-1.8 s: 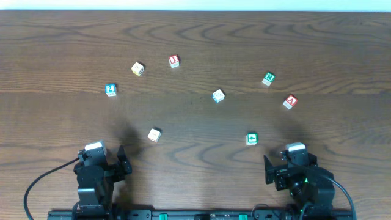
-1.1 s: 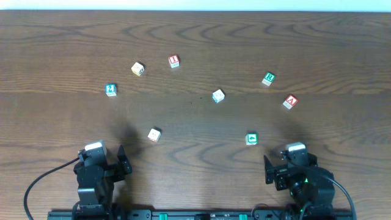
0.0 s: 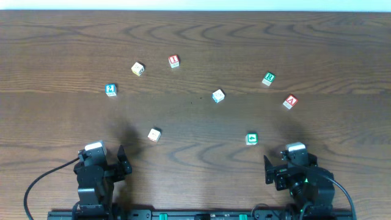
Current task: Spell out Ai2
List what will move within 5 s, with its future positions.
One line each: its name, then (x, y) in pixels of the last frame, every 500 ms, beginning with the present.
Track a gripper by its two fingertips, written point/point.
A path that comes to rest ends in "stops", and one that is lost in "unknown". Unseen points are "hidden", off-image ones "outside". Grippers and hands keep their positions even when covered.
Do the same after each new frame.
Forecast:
robot's right gripper: (265, 157)/(296, 150) (265, 157)/(296, 150) (254, 149)/(279, 143) (253, 142)/(264, 143) (237, 120)/(249, 119) (189, 74)/(212, 72) (165, 43)/(192, 37) (157, 55)/(180, 47) (161, 60)/(183, 52) (166, 63)/(184, 56) (167, 66)/(182, 60)

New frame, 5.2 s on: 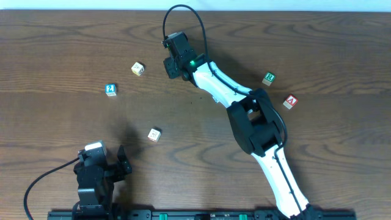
robot's right gripper: (170, 65)/(179, 61) (172, 64)/(178, 62) (176, 44)/(184, 42) (209, 67)/(217, 65) (197, 93)/(204, 93) (197, 97)/(204, 97) (198, 98)/(205, 98) (199, 98)/(206, 98) (199, 98)/(207, 98) (198, 98)/(208, 98) (192, 98)/(214, 99)

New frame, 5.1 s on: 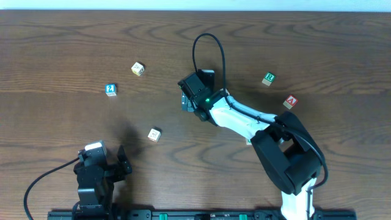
white picture block with blue side: (224, 94) hidden hidden hidden hidden hidden hidden (233, 89) stops
robot's right gripper: (190, 98)/(216, 98) (199, 84)/(225, 85) (184, 74)/(210, 71) (223, 81)/(223, 81) (220, 97)/(220, 97) (214, 98)/(214, 98) (210, 97)/(210, 97) (210, 78)/(210, 78) (274, 55)/(274, 55) (289, 99)/(297, 101) (281, 97)/(300, 106)

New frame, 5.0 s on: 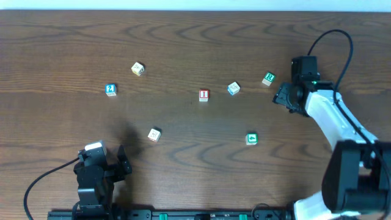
red letter A block: hidden hidden hidden hidden (212, 24) hidden hidden (189, 92) stops
robot's right gripper: (281, 97)/(300, 106) (282, 95)/(297, 105) (284, 99)/(293, 105) (286, 97)/(291, 100) (234, 22)/(241, 24) (173, 78)/(180, 78) (180, 88)/(187, 88) (185, 93)/(191, 94) stops

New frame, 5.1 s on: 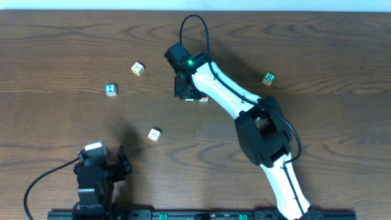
robot's left gripper: (91, 154)/(121, 147) (91, 154)/(121, 147) (91, 154)/(121, 147) (91, 154)/(121, 147) (91, 154)/(121, 147) (91, 154)/(121, 147) (90, 154)/(120, 147) (108, 143)/(133, 137) (100, 124)/(129, 121) (97, 102)/(128, 96) (97, 98)/(126, 93)
robot's right gripper: (187, 95)/(193, 95) (187, 96)/(195, 96) (183, 94)/(193, 94) (185, 92)/(194, 92) (183, 88)/(193, 88) (167, 49)/(189, 45) (195, 29)/(222, 22) (236, 36)/(264, 31) (234, 36)/(262, 30) stops

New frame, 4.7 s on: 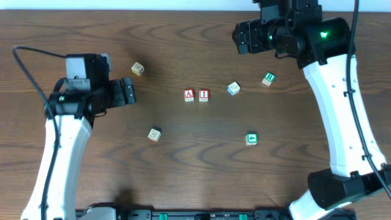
blue number 2 block: hidden hidden (111, 90) (111, 90) (111, 90) (111, 90) (112, 91) (117, 70) hidden hidden hidden
robot's left gripper: (102, 92)/(132, 87) (92, 99)/(121, 96) (96, 79)/(123, 79) (100, 87)/(124, 87) (102, 89)/(124, 87) (106, 90)/(120, 89) (110, 91)/(117, 90) (113, 71)/(120, 71) (201, 66)/(209, 67) (217, 90)/(224, 91) (216, 91)/(223, 91)
robot's right gripper: (234, 37)/(262, 31) (233, 37)/(263, 31) (233, 37)/(263, 30) (233, 37)/(263, 29) (233, 35)/(263, 27) (233, 33)/(263, 26) (233, 32)/(263, 25) (249, 21)/(281, 15) (326, 23)/(371, 22) (335, 40)/(382, 40) (333, 39)/(379, 39)

